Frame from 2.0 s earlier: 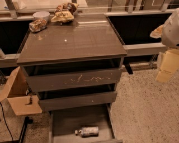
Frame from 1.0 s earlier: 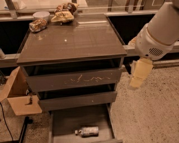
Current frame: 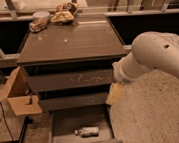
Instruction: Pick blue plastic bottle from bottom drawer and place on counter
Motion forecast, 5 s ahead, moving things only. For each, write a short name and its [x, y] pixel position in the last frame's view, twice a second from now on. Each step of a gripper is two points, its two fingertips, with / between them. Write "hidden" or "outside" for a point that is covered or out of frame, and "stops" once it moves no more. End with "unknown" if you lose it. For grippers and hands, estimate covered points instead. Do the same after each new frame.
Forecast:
robot gripper: [109, 104]/[108, 103] [108, 106]/[107, 105] [106, 111]/[106, 109] [106, 119]/[106, 118] [106, 127]/[105, 125] [106, 133]/[105, 132] [105, 136]/[104, 134] [102, 134]/[102, 133] [100, 134]/[99, 132] [98, 134]/[98, 131] [98, 135]/[97, 132]

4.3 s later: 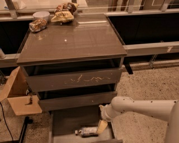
robot gripper: [98, 134]/[98, 131] [98, 134]/[98, 131] [97, 135]/[97, 131] [96, 137]/[96, 131] [95, 138]/[94, 129] [93, 137]/[93, 128] [93, 136]/[92, 127] [92, 137]/[92, 127] [92, 138]/[92, 127] [92, 139]/[91, 127] [91, 139]/[90, 127]

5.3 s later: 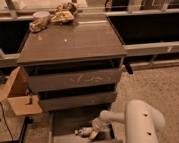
clear blue plastic bottle: [88, 131] [88, 131] [88, 131] [88, 131] [88, 131] [92, 131] [95, 130] [100, 126] [98, 121] [95, 115] [94, 111]
robot gripper: [90, 139]/[90, 127] [90, 138]/[90, 128] [89, 135]/[89, 128] [90, 136]/[89, 128] [91, 136]/[90, 128] [95, 136]/[93, 127] [99, 136]/[97, 126] [104, 132]/[102, 121] [102, 127]/[99, 115] [99, 121]/[97, 110] [98, 117]/[96, 105]

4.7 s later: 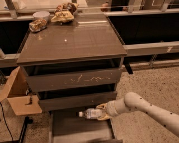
clear blue plastic bottle: [94, 114] [94, 110] [93, 107] [93, 102] [92, 92] [92, 83] [91, 77] [90, 69] [88, 54] [84, 40] [81, 33]
robot gripper: [98, 120]/[96, 108] [98, 116]/[96, 103] [98, 113]/[95, 101] [98, 109]/[95, 95] [98, 98]/[94, 84] [98, 89]/[94, 75] [98, 83]/[93, 69] [98, 75]/[92, 60] [96, 60]/[89, 45] [92, 47]/[86, 32] [87, 40]/[84, 25]

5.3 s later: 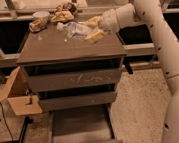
clear blue plastic bottle: [79, 32] [80, 34] [79, 37] [82, 39] [84, 40] [85, 40] [84, 41] [83, 42] stops
robot gripper: [85, 39]/[83, 25] [85, 41]/[83, 28] [84, 43]/[81, 30] [87, 44]/[83, 33] [89, 44]/[85, 33] [90, 44]/[85, 33] [89, 45]/[85, 34] [88, 46]/[84, 35] stops

